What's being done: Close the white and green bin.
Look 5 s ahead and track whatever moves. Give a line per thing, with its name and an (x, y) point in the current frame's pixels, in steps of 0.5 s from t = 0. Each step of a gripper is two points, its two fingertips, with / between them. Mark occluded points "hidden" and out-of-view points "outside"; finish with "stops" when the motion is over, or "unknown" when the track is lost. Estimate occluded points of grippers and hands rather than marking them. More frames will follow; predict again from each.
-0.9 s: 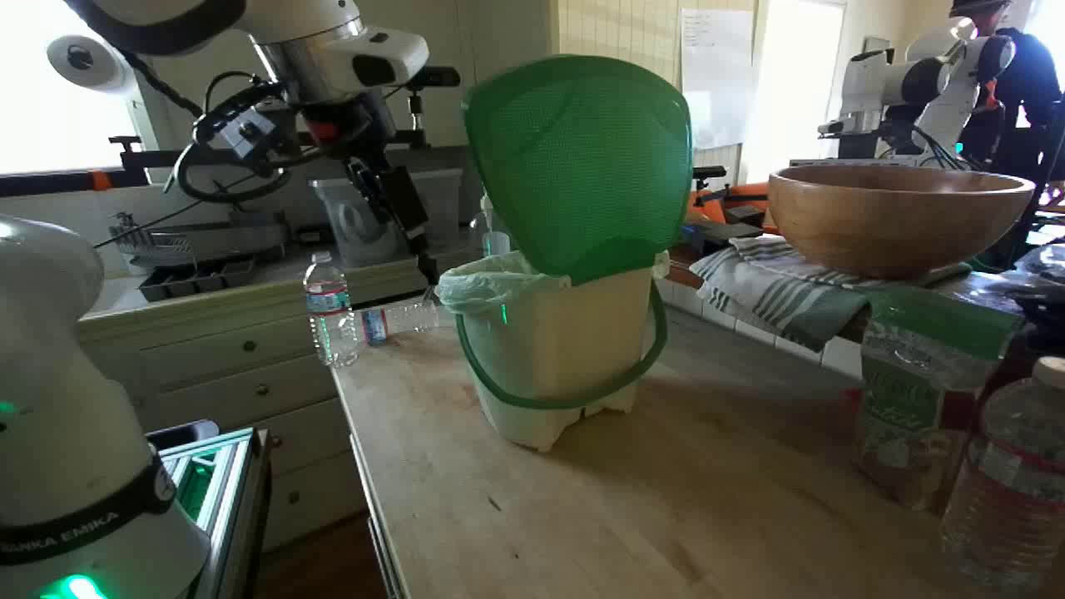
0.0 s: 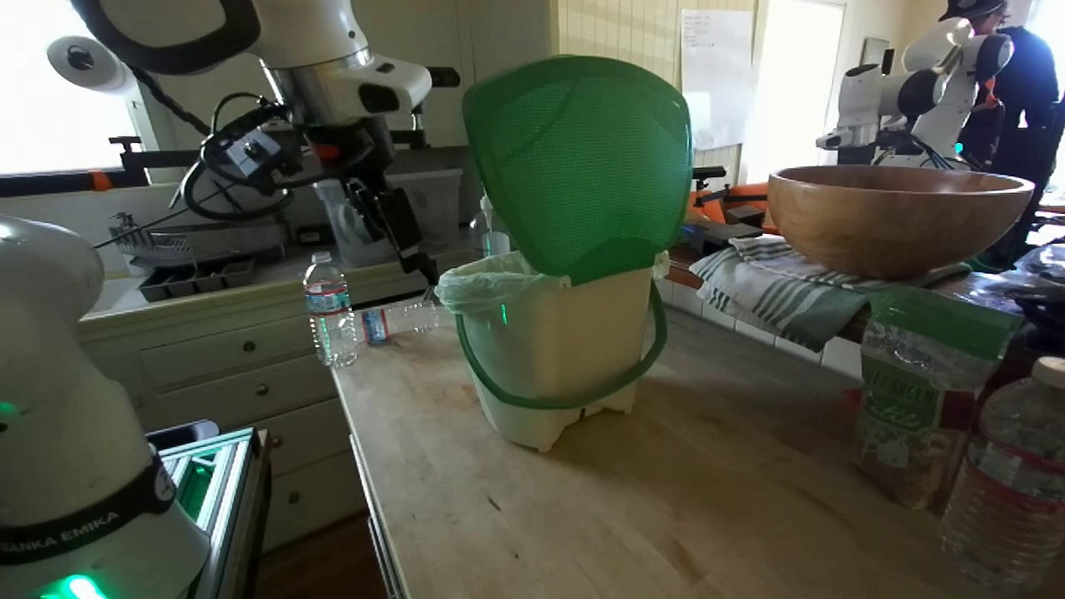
gripper: (415, 272)/(384, 243) (417, 219)/(384, 203) (410, 152)/(384, 144) (421, 61)/(406, 65) outside outside outside outside (544, 50)/(586, 13) (560, 98)/(612, 55) (549, 122)/(603, 87)

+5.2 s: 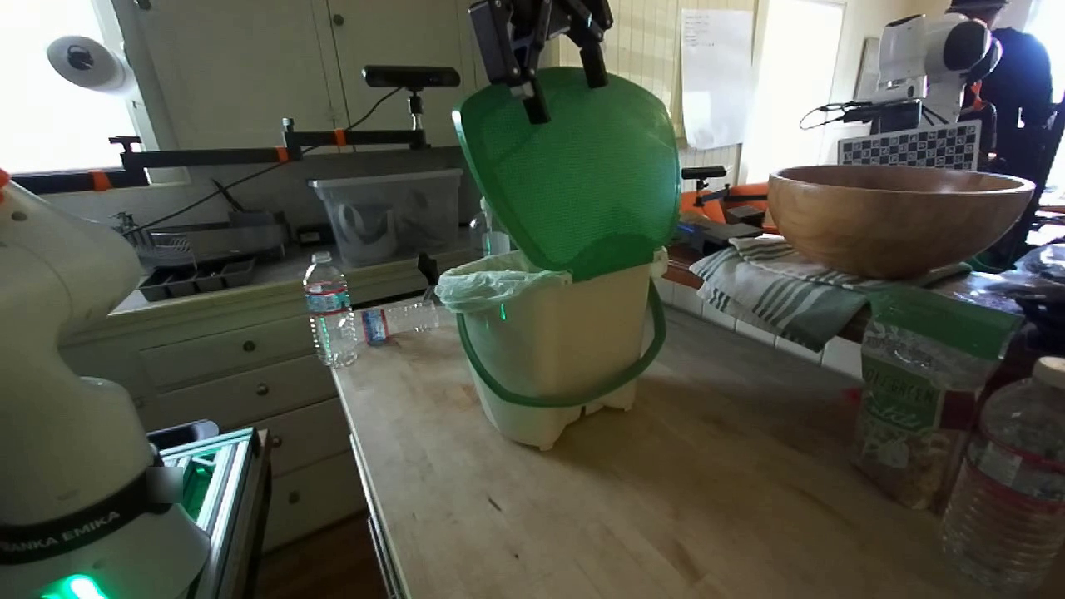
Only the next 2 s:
green bin lid: (569, 168) (553, 261) stops
gripper: (544, 123)/(597, 90) (547, 168)/(596, 139) (499, 165)/(537, 143) (452, 168)/(472, 151) (457, 175)/(453, 165)

